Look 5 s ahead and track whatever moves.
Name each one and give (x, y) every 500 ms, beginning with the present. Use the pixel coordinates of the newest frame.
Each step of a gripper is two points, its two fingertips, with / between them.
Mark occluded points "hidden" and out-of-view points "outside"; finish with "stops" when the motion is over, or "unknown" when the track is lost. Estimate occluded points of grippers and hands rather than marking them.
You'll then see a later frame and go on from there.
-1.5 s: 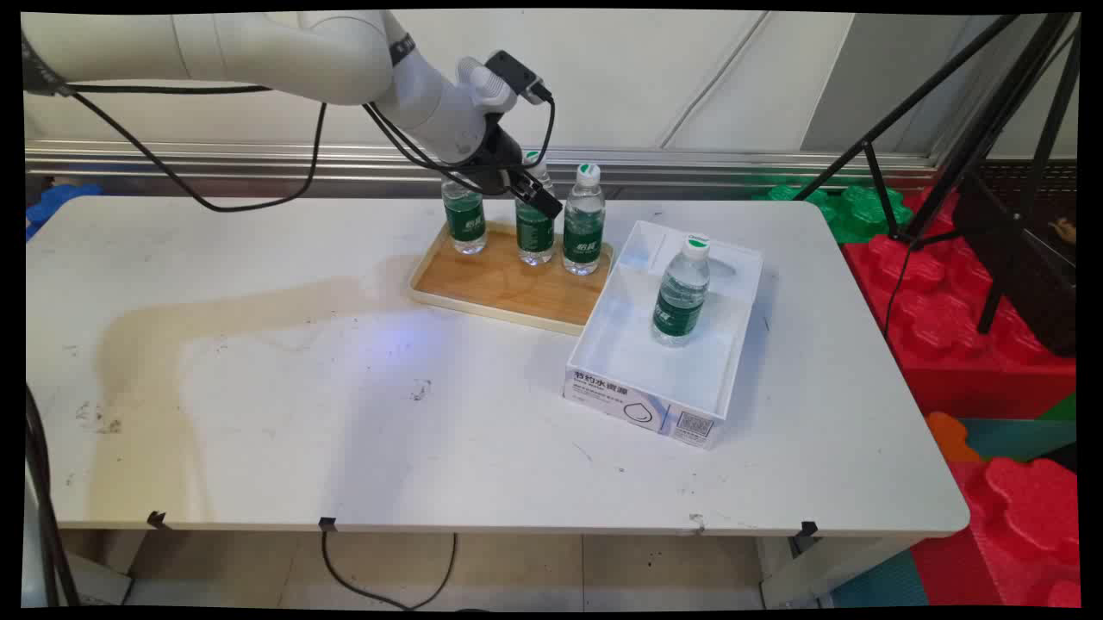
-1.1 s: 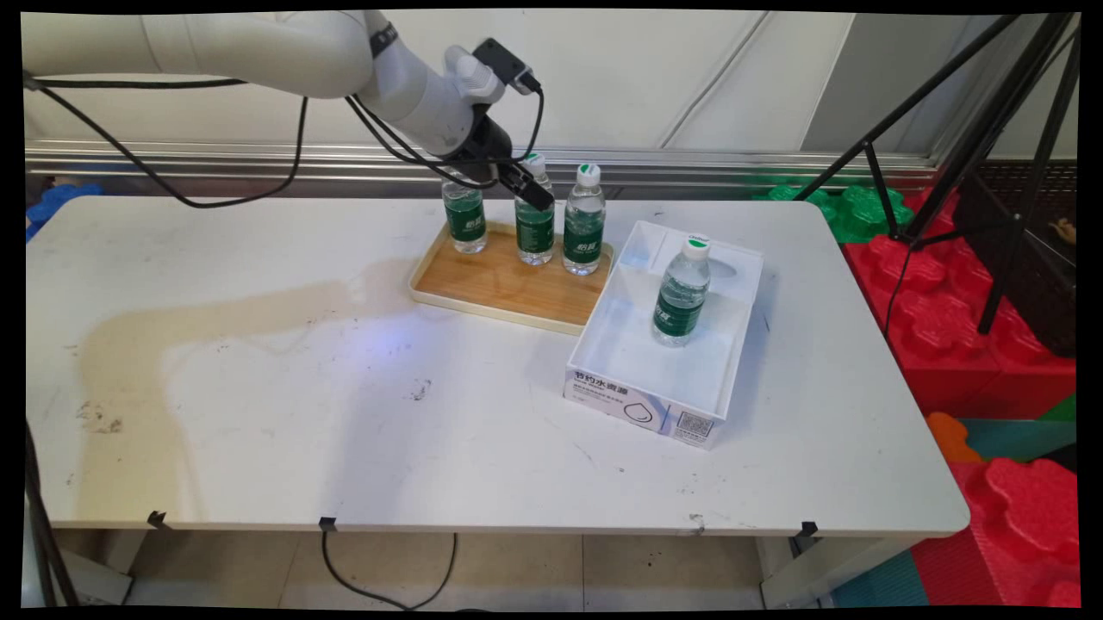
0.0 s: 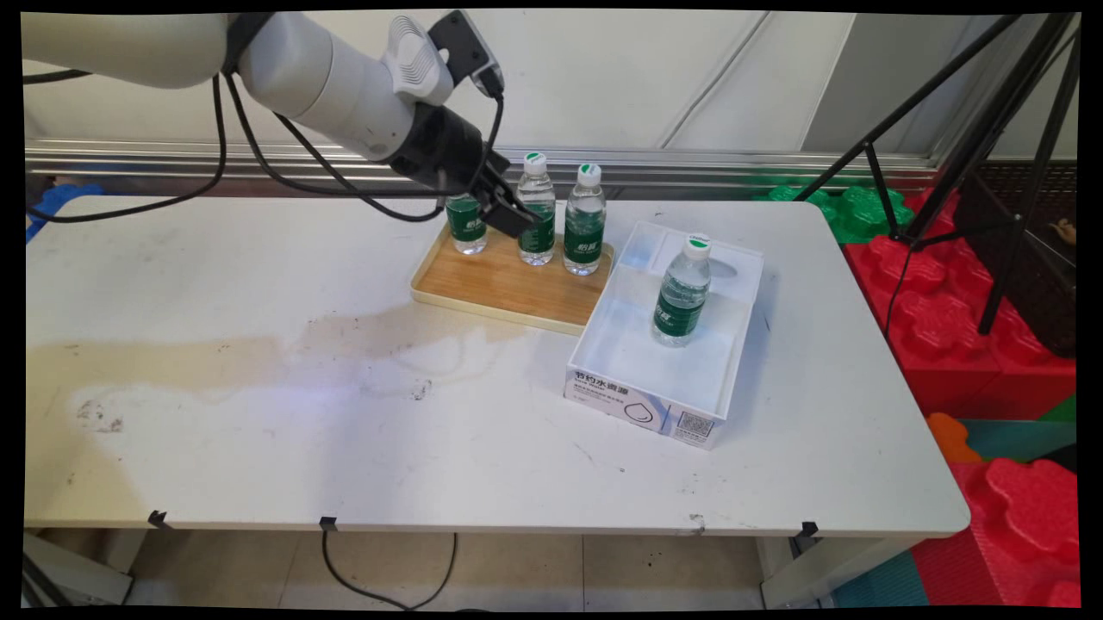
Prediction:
water bottle with green label: (683, 293) (683, 293) (683, 293) (683, 293) (683, 293) (684, 293) (687, 266) (659, 235) (609, 224) (554, 225) (498, 226)
black robot gripper: (524, 229)/(531, 207) (571, 250)/(578, 228) (636, 260)/(634, 234) (681, 287)/(681, 258) (702, 303)/(701, 273) (703, 300)/(701, 277) (705, 275)/(703, 251) (674, 244)/(676, 221) (622, 232)/(626, 210) (565, 230)/(571, 209) (508, 229)/(515, 208)

